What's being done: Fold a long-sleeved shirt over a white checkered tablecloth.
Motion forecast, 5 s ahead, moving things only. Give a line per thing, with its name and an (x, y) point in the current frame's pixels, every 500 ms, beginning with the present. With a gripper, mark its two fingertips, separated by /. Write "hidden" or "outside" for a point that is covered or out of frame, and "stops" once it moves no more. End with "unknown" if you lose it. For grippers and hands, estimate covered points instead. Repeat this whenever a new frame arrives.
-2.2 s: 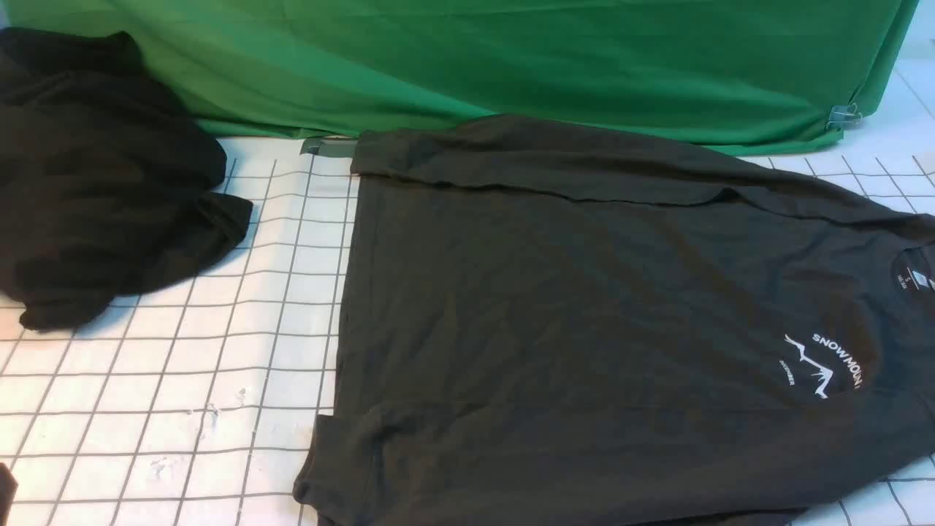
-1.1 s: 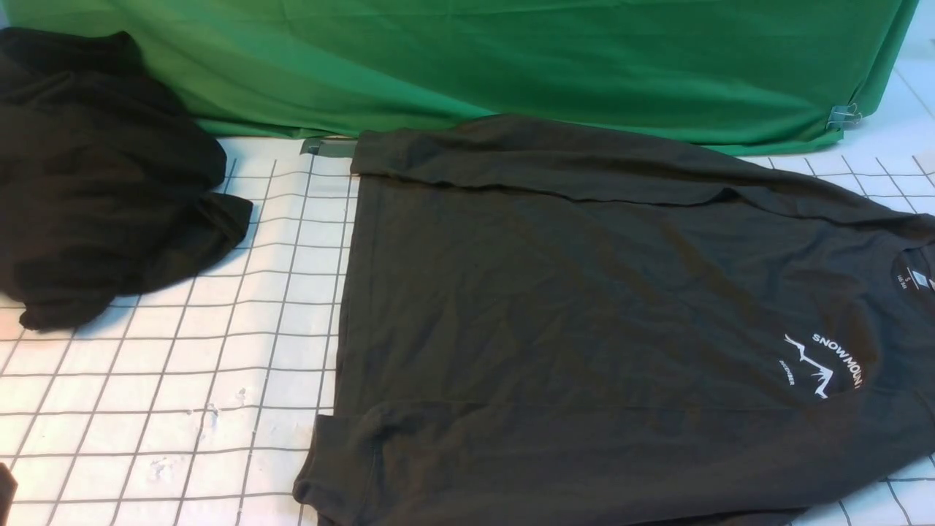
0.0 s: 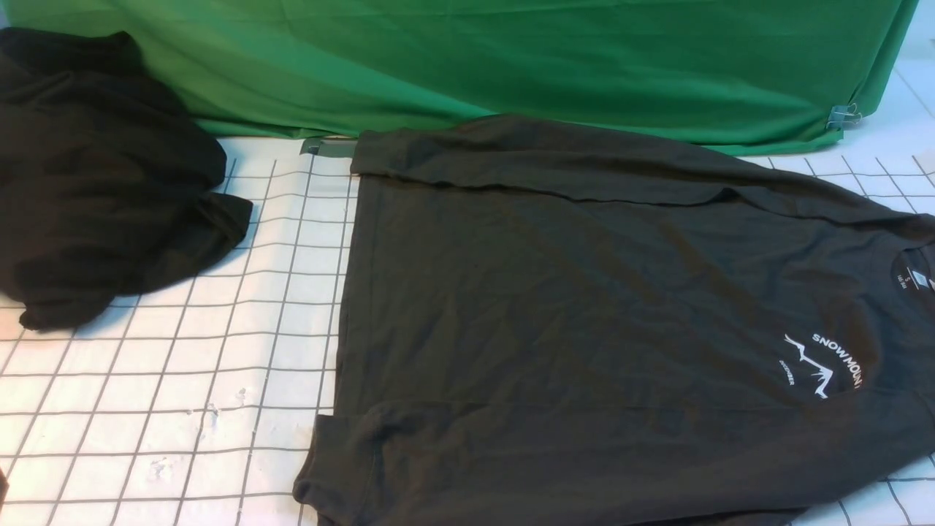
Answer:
dark long-sleeved shirt: (621, 327) (621, 327) (621, 327) (621, 327) (621, 327) (621, 327) (621, 327) (612, 320) (596, 308) stops
robot's left gripper: outside outside outside outside (250, 492)/(252, 491) (293, 421)/(334, 423) (311, 433)/(344, 433) (328, 370)/(330, 370) (378, 89)/(380, 89) (395, 141)/(397, 141) (350, 175)/(363, 170)
robot's right gripper: outside outside outside outside outside outside outside outside outside (933, 470)/outside (928, 447)/outside

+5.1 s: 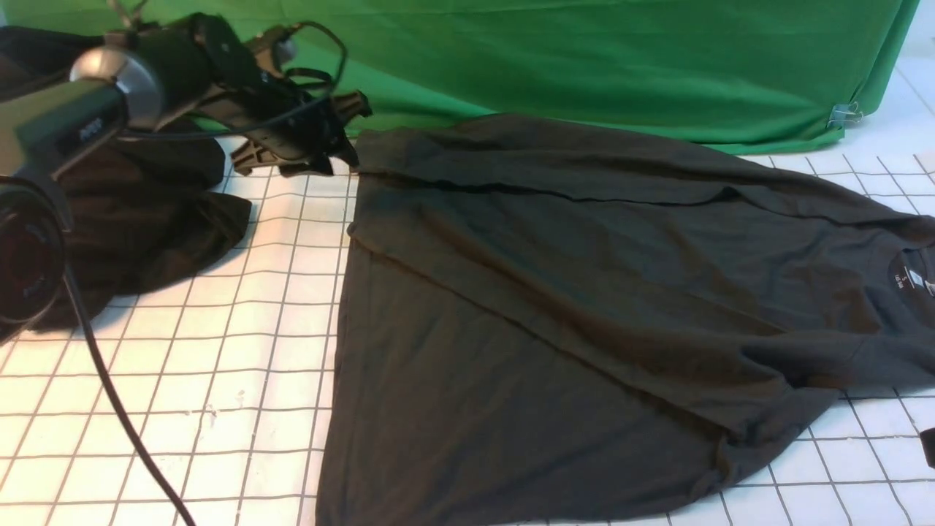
robot's left gripper: (337, 167)/(356, 158) (332, 165)/(360, 141) (347, 171)/(353, 163) (344, 158)/(345, 157) (342, 173)/(359, 151) (355, 171)/(364, 154) (362, 166)/(363, 163) (384, 96)/(384, 95) (393, 102)/(394, 101) (377, 330)/(388, 329) (277, 384)/(317, 380)
robot's right gripper: (927, 439)/outside (925, 435)/outside (924, 437)/outside (924, 436)/outside (924, 436)/outside (924, 436)/outside (923, 436)/outside (923, 436)/outside (925, 459)/outside stops

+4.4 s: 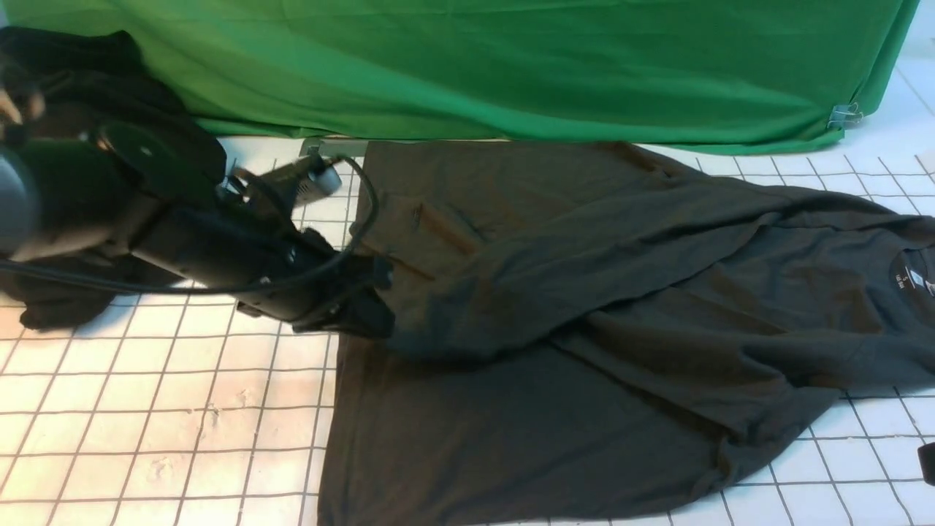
dark long-sleeved shirt: (596, 324) (596, 324) (596, 324) (596, 324) (596, 324) (593, 329) (587, 335) (584, 342) (582, 348) (581, 349) (578, 357)
robot's left gripper: (384, 323)/(390, 321) (282, 361)/(323, 358) outside (291, 522)/(342, 512) outside/(371, 515) outside (301, 498)/(303, 498) outside outside outside outside
robot's right gripper: (923, 454)/outside (923, 455)/outside (923, 455)/outside (922, 455)/outside (919, 453)/outside (918, 444)/outside outside/(898, 522) outside/(801, 522) outside/(718, 482) (674, 515)/(688, 478) (675, 501)/(676, 498)

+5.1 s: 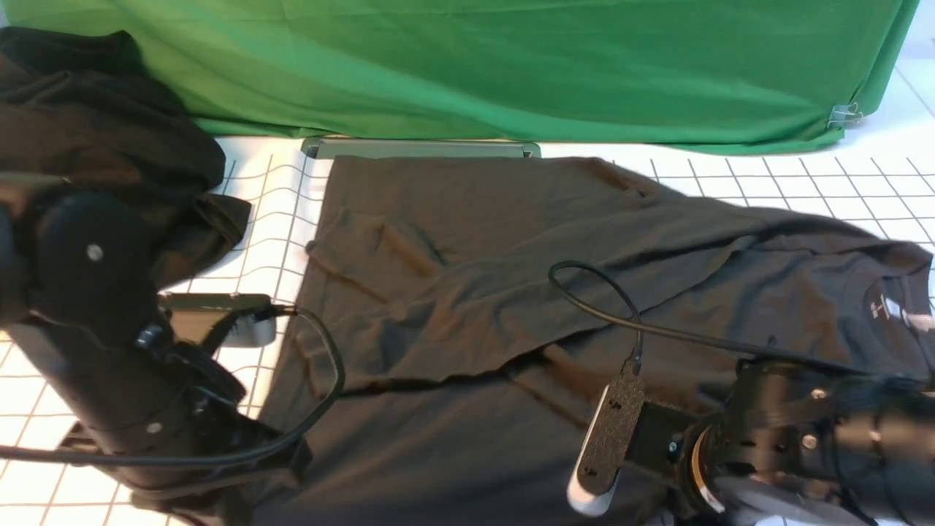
dark long-sleeved shirt: (577, 358) (567, 416) (567, 406) (562, 359) (561, 345) (559, 330) (558, 324) (558, 324) (558, 324) (558, 324) (554, 312)
robot's left gripper: outside outside (240, 425)/(243, 425) (286, 218)/(287, 218) (325, 161)/(327, 160) (322, 185)/(324, 184) (322, 187)/(324, 187) stops
robot's right gripper: (673, 508)/(675, 505) outside outside (649, 348)/(651, 347) (641, 266)/(645, 265) (645, 236)/(658, 232) (624, 261)/(654, 255) (604, 283)/(633, 278) (565, 272)/(601, 264) (569, 275)/(592, 270) (579, 270)/(580, 270)

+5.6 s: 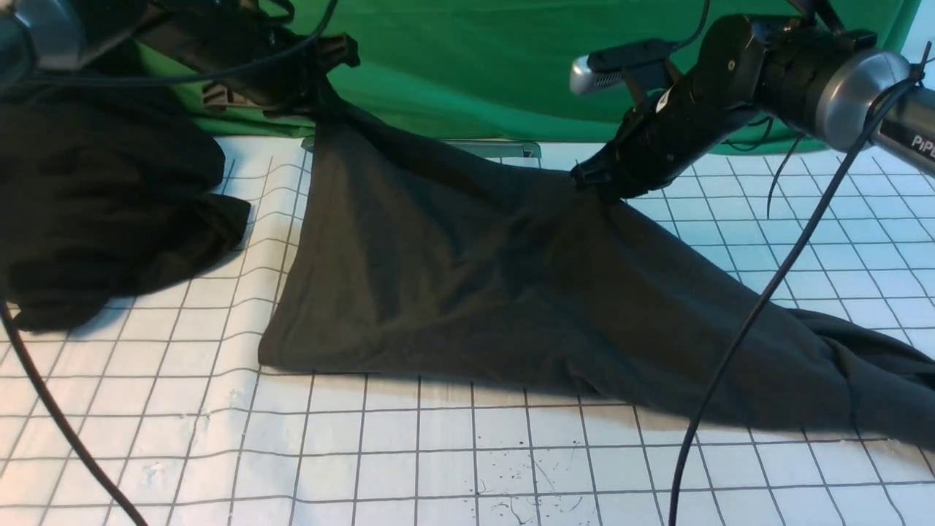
dark long-sleeved shirt: (548, 294) (556, 308) (561, 316) (561, 316) (561, 316) (561, 316) (565, 317) (581, 311) (584, 312) stops
robot's left gripper: (338, 112)/(339, 112) (348, 191)/(349, 190) (323, 158)/(358, 149) (312, 107)/(358, 95) (313, 114)/(359, 102) (316, 112)/(362, 99) (316, 112)/(362, 99) (316, 118)/(362, 107) (319, 135)/(364, 124) (333, 136)/(377, 122) (333, 134)/(377, 120)
robot's right gripper: (592, 190)/(593, 190) (587, 229)/(589, 228) (602, 188)/(634, 177) (873, 147)/(875, 146) outside outside outside outside outside outside outside

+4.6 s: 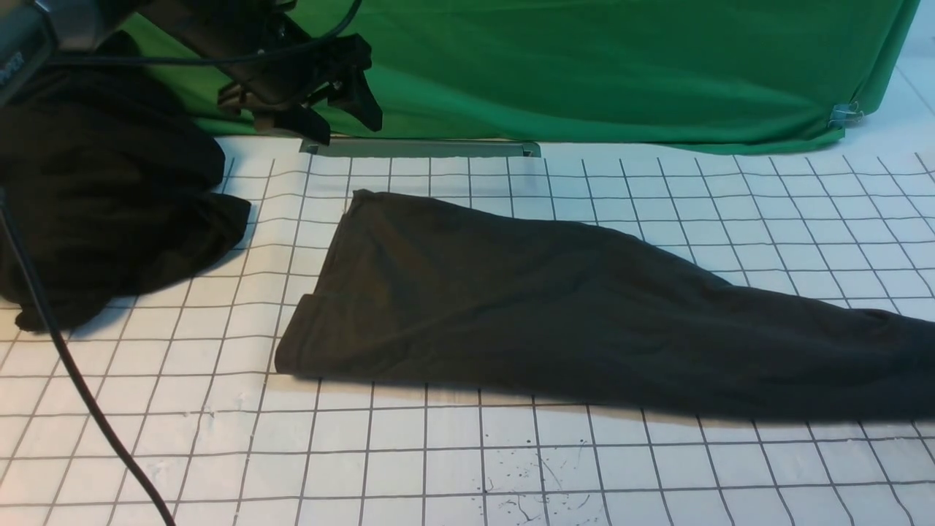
dark long-sleeved shirt: (584, 317) (586, 317) (586, 317) (586, 317) (588, 317) (608, 318) (639, 321) (639, 308) (605, 310) (587, 317) (587, 317)
robot's left gripper: (333, 135)/(377, 121) (332, 134)/(376, 120) (321, 137)/(366, 125) (332, 160)/(376, 148) (338, 161)/(381, 147) (343, 155)/(385, 140) (367, 146)/(390, 138) (384, 120)/(384, 120) (403, 126)/(404, 126) (405, 155)/(405, 155) (378, 103)/(379, 103)
robot's right gripper: outside outside outside outside outside outside outside (863, 133)/(867, 135) (465, 208)/(471, 210) (419, 214)/(466, 223) (727, 189)/(740, 186)

